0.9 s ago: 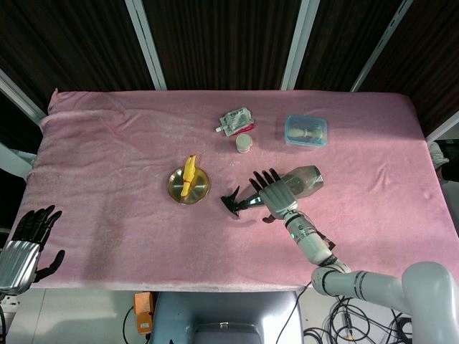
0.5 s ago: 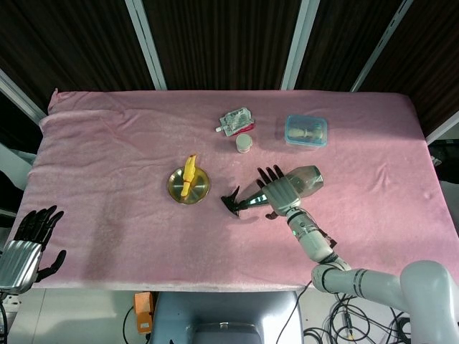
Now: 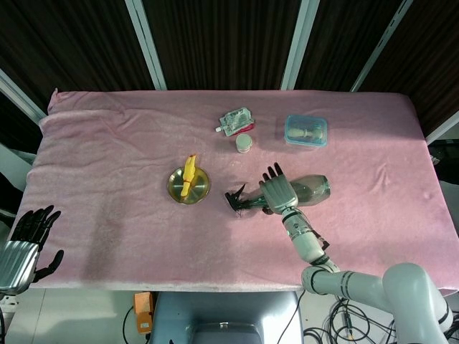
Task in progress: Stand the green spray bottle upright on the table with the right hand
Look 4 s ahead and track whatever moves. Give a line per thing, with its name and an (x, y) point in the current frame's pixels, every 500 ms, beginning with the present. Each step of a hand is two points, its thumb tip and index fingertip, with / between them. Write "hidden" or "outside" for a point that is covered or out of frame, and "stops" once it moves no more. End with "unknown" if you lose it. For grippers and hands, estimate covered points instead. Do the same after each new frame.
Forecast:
translucent green spray bottle: (287, 193) (277, 188) (271, 184) (275, 189) (277, 190) (280, 188) (285, 187) stops
left robot hand: (61, 251)/(60, 212) (62, 250)/(61, 211) (65, 251)/(65, 212) (68, 251)/(68, 213) stops
right robot hand: (264, 209)/(260, 182) (257, 202)/(258, 173) (265, 189)/(273, 165) (274, 187)/(286, 163) (273, 188)/(286, 162) (275, 190)/(282, 158) (285, 194)/(289, 154) (304, 201)/(309, 157) (347, 237)/(357, 192)

